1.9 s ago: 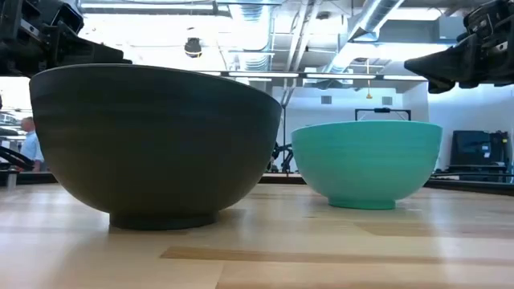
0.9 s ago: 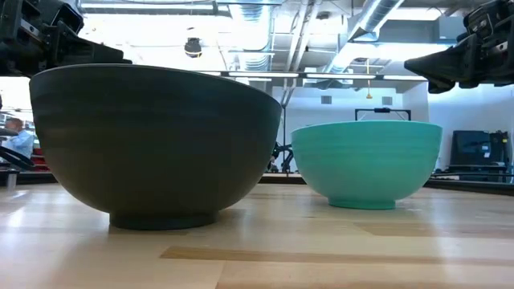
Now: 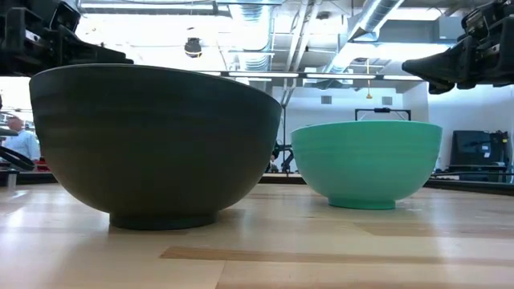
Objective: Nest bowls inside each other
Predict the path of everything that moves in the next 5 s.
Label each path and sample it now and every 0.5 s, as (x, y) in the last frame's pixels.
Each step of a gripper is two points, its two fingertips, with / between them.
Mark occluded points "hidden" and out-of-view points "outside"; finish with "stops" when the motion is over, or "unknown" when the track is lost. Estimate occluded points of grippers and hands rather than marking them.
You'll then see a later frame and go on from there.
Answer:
robot's left gripper: (133, 66)/(125, 61) (131, 67)/(125, 56) (135, 40)/(129, 29) (139, 38)/(133, 27) outside outside outside outside outside outside outside
robot's right gripper: (407, 63)/(403, 66) (407, 61)/(403, 67) (413, 19)/(409, 27) outside/(400, 5) outside outside outside outside/(305, 4) (305, 1)/(306, 6) (320, 57)/(321, 60) (351, 101)/(353, 103)

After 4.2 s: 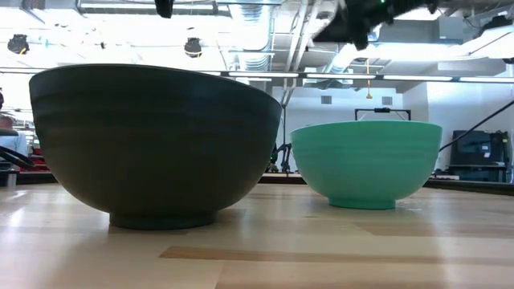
robot's right gripper: (313, 41)/(315, 44) (333, 81)/(334, 82) (354, 108)/(356, 110) (363, 138)/(364, 140) (351, 149)/(352, 151) (346, 140)/(348, 141) (346, 141)/(347, 142) (344, 143)/(346, 145) (341, 142)/(343, 143) (341, 141)/(343, 143) (346, 144)/(348, 146)

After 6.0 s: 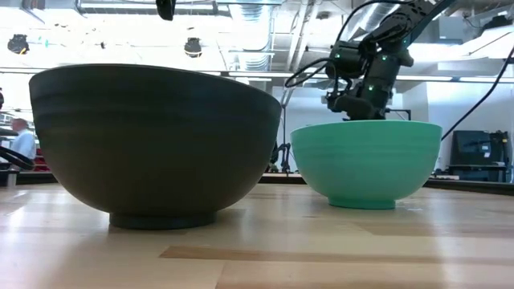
robot's right gripper: (348, 157)/(351, 158) (348, 145)/(350, 147) (340, 127)/(342, 128) (343, 129)/(345, 131) (348, 131)/(350, 132) (361, 134)/(362, 135) (357, 135)/(360, 137) (357, 154)/(360, 154) (356, 147)/(359, 147) (351, 145)/(354, 146) (355, 154)/(358, 155)

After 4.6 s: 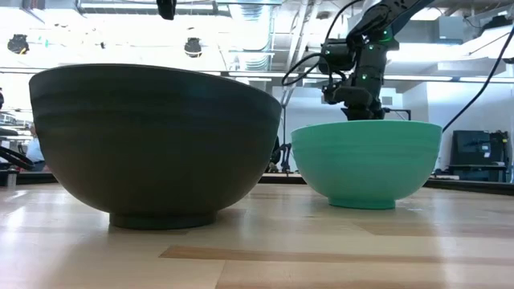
robot's right gripper: (351, 145)/(354, 146) (356, 155)/(359, 155) (357, 155)/(358, 155) (347, 150)/(347, 150) (347, 106)/(347, 106) (350, 110)/(350, 111) (380, 114)/(377, 122) (384, 127)/(376, 137) (390, 129)/(371, 132) (388, 129)/(366, 130) (403, 150)/(378, 148)

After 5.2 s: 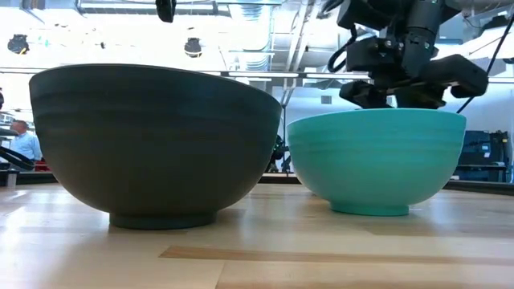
mint green bowl: (376, 161) (376, 161) (376, 161) (376, 161) (376, 161) (377, 161) (386, 161) (394, 161) (394, 161) (393, 161) (390, 161)
white bowl: (337, 169) (339, 169) (341, 169) hidden (364, 83) (378, 62) (390, 93) (393, 98) (392, 98) (391, 98) (386, 97)
robot's right gripper: (392, 148)/(369, 146) (394, 164)/(377, 162) (384, 183)/(381, 182) (369, 140)/(368, 140) (397, 88)/(396, 89) (412, 49)/(410, 51) (448, 104)/(443, 106) (470, 94)/(423, 113) (445, 60)/(425, 72) (448, 59)/(432, 68) (444, 71)/(441, 72)

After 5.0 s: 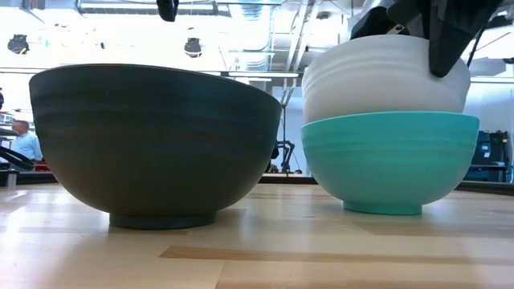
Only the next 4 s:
mint green bowl: (390, 161) (398, 163) (401, 164) (401, 165) (400, 165) (404, 165) stops
white bowl: (386, 97) (399, 108) (401, 112) (405, 116) (399, 120) (403, 139) (405, 149) stops
robot's right gripper: (444, 71)/(441, 72) (459, 88)/(457, 88) (452, 93)/(450, 94) (461, 99)/(458, 99) (457, 97)/(443, 100) (454, 88)/(439, 93) (399, 41)/(390, 50) (477, 40)/(462, 50) outside/(512, 74)

